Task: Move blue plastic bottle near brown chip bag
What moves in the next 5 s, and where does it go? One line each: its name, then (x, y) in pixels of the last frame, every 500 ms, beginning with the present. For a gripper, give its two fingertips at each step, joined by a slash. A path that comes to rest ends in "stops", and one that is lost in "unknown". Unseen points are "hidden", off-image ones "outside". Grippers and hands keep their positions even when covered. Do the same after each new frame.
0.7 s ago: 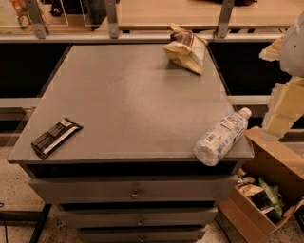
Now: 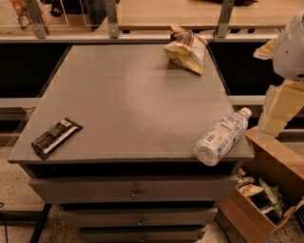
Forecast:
clear plastic bottle with blue label: (222, 136) (222, 136) (222, 136) (222, 136) (222, 136) (220, 135) (215, 131) (207, 118) (193, 93) (185, 76) (185, 70)
robot gripper with yellow fingers: (255, 55)/(264, 136) (234, 65)/(256, 142) (223, 80)/(250, 146) (216, 97)/(243, 149) (209, 114)/(236, 151) (209, 120)/(230, 150) (205, 119)/(225, 146) (197, 107)/(216, 133) (184, 82)/(201, 104) (176, 65)/(190, 86) (180, 60)/(186, 80)

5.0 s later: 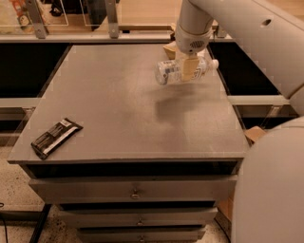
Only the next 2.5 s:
robot gripper with yellow fingers: (180, 60)/(186, 80) (182, 62)/(183, 82) (182, 61)/(182, 82) (182, 59)/(181, 80) (183, 53)/(180, 87) (184, 51)/(182, 88)

